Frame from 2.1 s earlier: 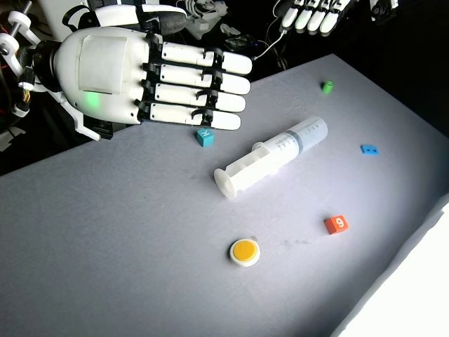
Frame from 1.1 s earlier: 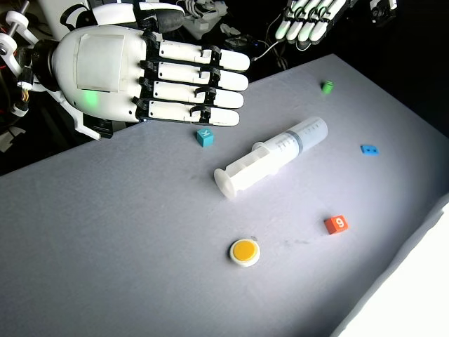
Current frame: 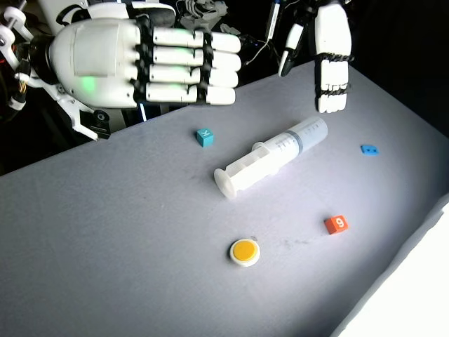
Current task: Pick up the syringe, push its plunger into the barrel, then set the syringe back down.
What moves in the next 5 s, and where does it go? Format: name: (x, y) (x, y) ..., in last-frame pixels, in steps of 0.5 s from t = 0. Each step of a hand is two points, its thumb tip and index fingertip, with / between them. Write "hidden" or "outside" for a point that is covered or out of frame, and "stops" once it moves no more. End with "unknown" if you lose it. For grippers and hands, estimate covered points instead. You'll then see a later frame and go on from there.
large translucent plastic syringe: (272, 157) (272, 157) (272, 157) (271, 156) (269, 154) (268, 154) (268, 150) (271, 138) (276, 121) (277, 112) (280, 114)
left robot hand: (174, 15)/(239, 44) (172, 14)/(238, 42) (171, 13)/(237, 40) (170, 12)/(237, 38) (170, 10)/(237, 36) (170, 10)/(237, 36) (171, 9)/(238, 35) (186, 12)/(250, 60) (220, 34)/(269, 127) (242, 54)/(275, 165) (251, 57)/(279, 164)
right robot hand: (282, 74)/(322, 112) (278, 93)/(315, 133) (274, 111)/(307, 154) (265, 121)/(297, 165) (265, 129)/(295, 172) (269, 131)/(293, 171) (270, 127)/(286, 160) (273, 111)/(293, 147) (278, 93)/(303, 132) (280, 86)/(306, 127) (281, 89)/(308, 130)

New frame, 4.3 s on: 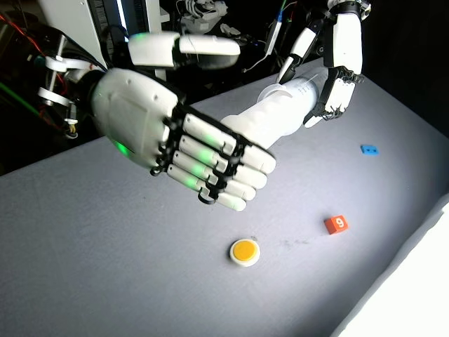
large translucent plastic syringe: (276, 112) (279, 114) (281, 116) (285, 113) (290, 107) (295, 100) (295, 99) (291, 98) (292, 117) (293, 139) (292, 151)
left robot hand: (238, 53)/(273, 166) (247, 56)/(277, 165) (257, 59)/(281, 163) (266, 54)/(287, 153) (274, 45)/(294, 136) (282, 35)/(302, 119) (277, 29)/(299, 113) (282, 33)/(311, 126) (271, 51)/(306, 134) (259, 67)/(298, 138) (254, 69)/(294, 136)
right robot hand: (279, 84)/(306, 126) (280, 88)/(307, 129) (282, 91)/(308, 132) (281, 92)/(307, 132) (279, 91)/(303, 131) (278, 89)/(300, 129) (275, 88)/(298, 128) (273, 84)/(299, 127) (277, 102)/(300, 141) (282, 123)/(300, 159) (284, 129)/(298, 171)

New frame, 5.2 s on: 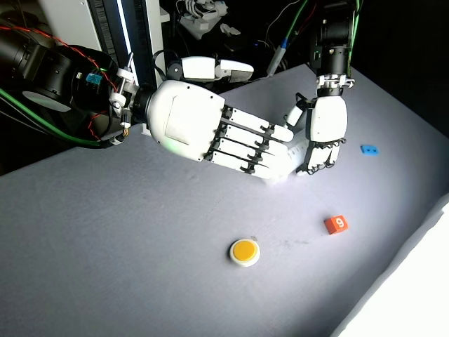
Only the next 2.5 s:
left robot hand: (252, 71)/(292, 137) (252, 70)/(292, 136) (248, 65)/(291, 126) (245, 69)/(274, 117) (242, 81)/(247, 108) (239, 90)/(226, 100)
right robot hand: (285, 131)/(297, 174) (271, 123)/(309, 185) (276, 96)/(314, 142) (285, 67)/(311, 101) (295, 38)/(302, 61) (303, 14)/(295, 29)

